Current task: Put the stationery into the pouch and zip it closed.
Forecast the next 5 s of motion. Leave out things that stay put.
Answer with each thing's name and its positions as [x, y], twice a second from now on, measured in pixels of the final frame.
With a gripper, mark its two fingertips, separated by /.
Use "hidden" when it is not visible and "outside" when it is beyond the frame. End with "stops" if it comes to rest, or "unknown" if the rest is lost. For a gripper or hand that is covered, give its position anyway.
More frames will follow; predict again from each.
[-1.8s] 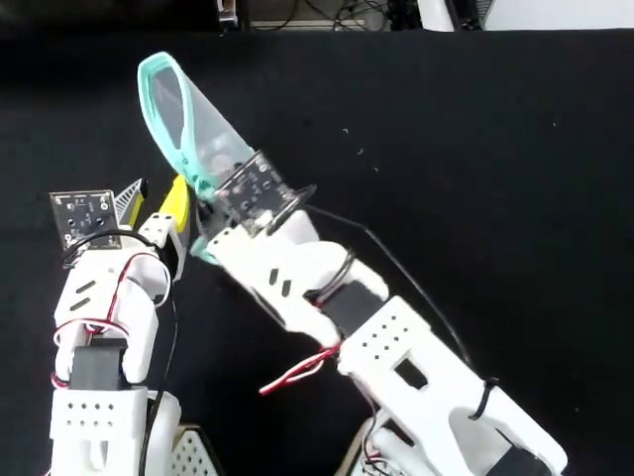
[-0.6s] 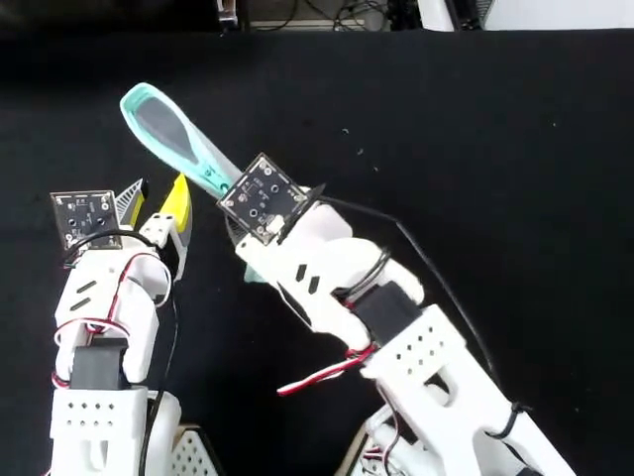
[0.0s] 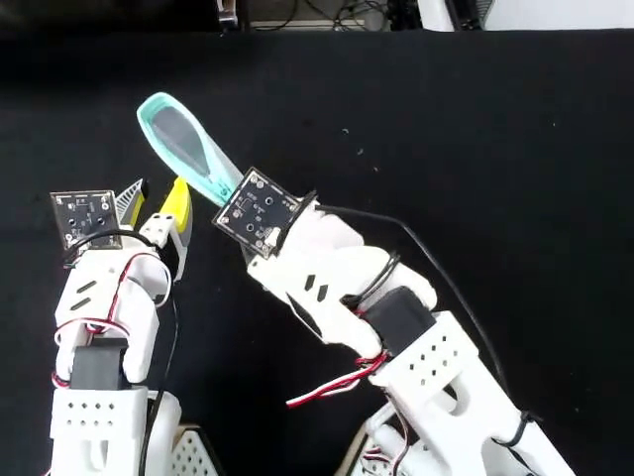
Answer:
translucent pouch with teal trim: [211, 177] [215, 178] [217, 177] [223, 173] [225, 169] [225, 174] [223, 177] [222, 175] [223, 174] [219, 176] [215, 172]
left gripper: [144, 179]/[182, 174] [144, 179]/[182, 174] [146, 181]/[184, 175] [165, 193]/[203, 192] [192, 206]/[234, 216] [196, 203]/[248, 219] [197, 201]/[253, 220] [201, 203]/[253, 222] [203, 204]/[253, 223] [205, 206]/[255, 226] [202, 201]/[250, 221]
right gripper: [234, 205]/[242, 198] [237, 206]/[245, 199] [238, 204]/[247, 196] [232, 185]/[242, 171] [223, 163]/[235, 147] [226, 162]/[239, 145] [228, 172]/[241, 155] [229, 183]/[241, 168] [230, 189]/[241, 176] stops

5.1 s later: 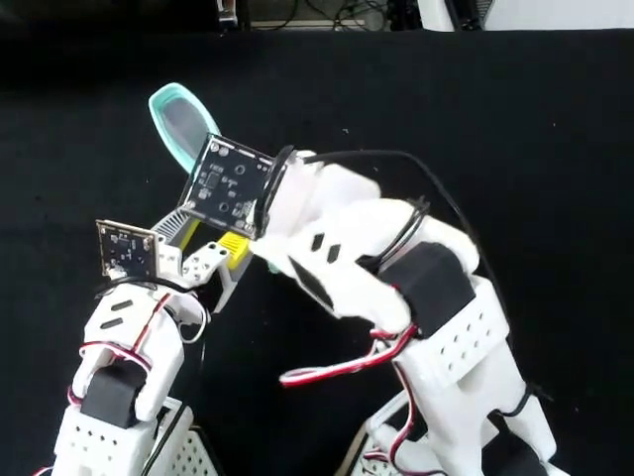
translucent pouch with teal trim: [214, 171] [234, 157] [225, 156] [217, 156] [212, 158] [217, 163] [234, 166] [237, 164] [241, 161] stops
left gripper: [201, 199]/[249, 219] [188, 197]/[237, 206] [185, 190]/[223, 197] [182, 182]/[209, 187] [181, 180]/[197, 184] [186, 189]/[197, 193] [207, 201]/[223, 211] [204, 200]/[229, 209] [202, 200]/[235, 207] [204, 193]/[241, 200] [215, 177]/[248, 187]
right gripper: [227, 193]/[238, 179] [236, 181]/[245, 171] [227, 185]/[236, 175] [218, 189]/[227, 179] [207, 195]/[216, 186] [199, 200]/[207, 191] [219, 186]/[227, 178] [228, 177]/[236, 168] [237, 167]/[245, 159] [243, 161]/[251, 154] [243, 161]/[251, 154]

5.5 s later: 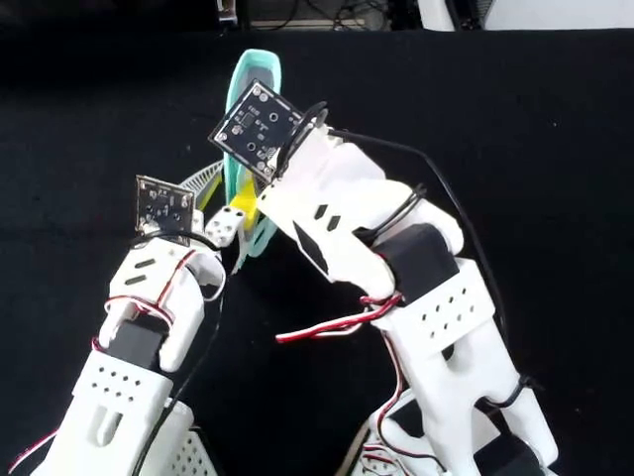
translucent pouch with teal trim: [247, 159] [239, 178] [232, 197] [231, 201] [232, 199] [237, 192] [243, 187] [242, 189] [219, 192] [188, 194] [205, 220]
left gripper: [225, 161]/[255, 175] [218, 171]/[239, 179] [210, 180]/[224, 183] [209, 182]/[221, 183] [210, 181]/[221, 183] [212, 182]/[224, 184] [215, 183]/[227, 186] [213, 184]/[225, 187] [190, 181]/[203, 183] [166, 180]/[178, 182] [225, 212]/[237, 218]
right gripper: [243, 161]/[251, 154] [241, 142]/[249, 136] [239, 124]/[247, 118] [237, 110]/[245, 105] [242, 94]/[249, 88] [272, 72]/[279, 66] [301, 61]/[309, 55] [293, 74]/[305, 64] [284, 101]/[302, 85] [329, 140]/[351, 123] [364, 193]/[382, 182]

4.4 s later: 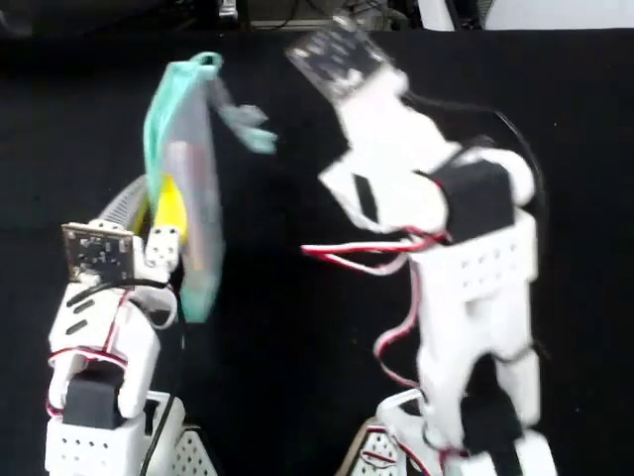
translucent pouch with teal trim: [184, 188] [201, 215] [219, 241] [231, 262] [238, 277] [244, 291] stops
left gripper: [154, 174]/[166, 175] [213, 206]/[225, 211] [273, 238]/[284, 247] [282, 259]/[292, 270] [214, 265]/[226, 272] [145, 271]/[159, 275] [139, 282]/[150, 285] [142, 287]/[152, 289] stops
right gripper: [322, 129]/[345, 111] [357, 182]/[376, 171] [391, 236]/[406, 230] [412, 269]/[425, 267] [412, 271]/[424, 269] [412, 274]/[423, 272] [420, 281]/[431, 281] [428, 285]/[438, 285] [431, 283]/[441, 283] [436, 279]/[446, 280] [436, 284]/[446, 284]

